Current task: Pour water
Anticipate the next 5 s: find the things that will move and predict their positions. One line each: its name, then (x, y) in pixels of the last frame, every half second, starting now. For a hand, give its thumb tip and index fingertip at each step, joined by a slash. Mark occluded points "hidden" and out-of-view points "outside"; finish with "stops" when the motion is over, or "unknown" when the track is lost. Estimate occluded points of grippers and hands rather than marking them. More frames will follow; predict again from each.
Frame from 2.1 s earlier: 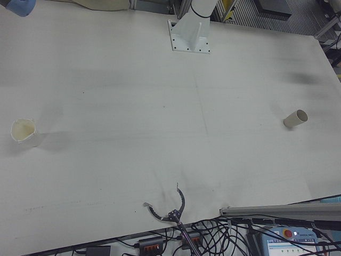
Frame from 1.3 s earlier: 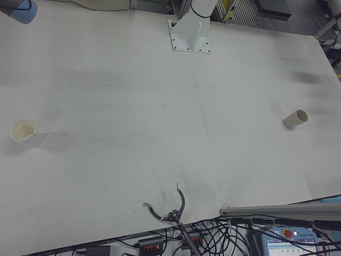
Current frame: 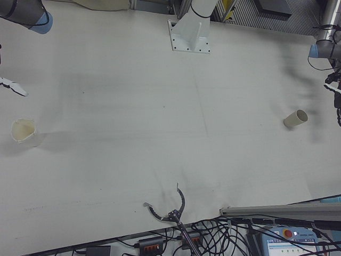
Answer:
left robot hand: (28, 95)/(0, 133) (29, 96)/(0, 135) (30, 97)/(0, 135) (31, 96)/(0, 135) (30, 96)/(0, 135) (30, 96)/(0, 134) outside outside outside outside (11, 112)/(0, 152)
right robot hand: (324, 85)/(340, 124) (308, 95)/(329, 132) (301, 100)/(323, 134) (295, 104)/(317, 134) (291, 106)/(309, 133) (287, 108)/(301, 132) (287, 110)/(299, 129) (288, 111)/(300, 126) (289, 112)/(300, 123) stops

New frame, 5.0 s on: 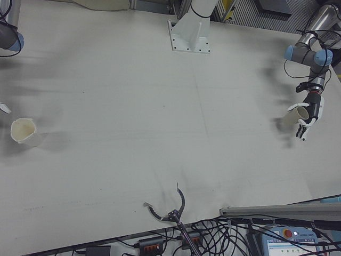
translucent white plastic cup: (26, 133) (28, 134) (29, 135) (38, 135) (55, 132) (82, 127) (134, 116) (198, 94) (219, 92) (233, 90) (217, 85)
beige cylindrical cup: (296, 116) (296, 116) (297, 116) (294, 116) (287, 117) (273, 117) (247, 115) (232, 113) (227, 111) (223, 108) (227, 106)
left robot hand: (11, 112)/(0, 152) (22, 116)/(15, 154) (33, 121)/(29, 155) (45, 123)/(47, 156) (58, 124)/(70, 154) (82, 121)/(104, 150) (132, 110)/(161, 135) (195, 89)/(219, 111) (218, 87)/(235, 107) (234, 85)/(247, 105) (216, 80)/(238, 106)
right robot hand: (288, 110)/(298, 121) (288, 110)/(299, 121) (289, 110)/(299, 121) (286, 111)/(296, 121) (279, 112)/(289, 122) (265, 111)/(274, 123) (239, 108)/(246, 121) (224, 106)/(230, 120) (219, 103)/(225, 118) (216, 100)/(221, 116) (220, 98)/(226, 113)

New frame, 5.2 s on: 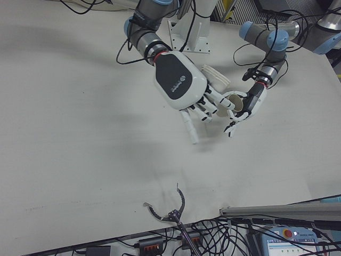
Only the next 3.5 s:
translucent white plastic cup: (210, 82) (102, 73) (10, 65) hidden (1, 142) (8, 142) (22, 142) (34, 141)
beige cylindrical cup: (229, 106) (257, 110) (285, 114) (311, 117) (316, 120) (314, 122) (313, 124) (313, 125)
left robot hand: (208, 78)/(234, 107) (118, 74)/(126, 103) (40, 70)/(33, 100) outside (19, 136)/(14, 153) (20, 134)/(11, 157) (23, 130)/(5, 164) (26, 126)/(0, 171)
right robot hand: (221, 98)/(228, 111) (249, 102)/(258, 115) (277, 106)/(287, 118) (303, 110)/(315, 120) (307, 114)/(318, 123) (307, 116)/(315, 126) (307, 117)/(313, 128) (307, 118)/(311, 130)

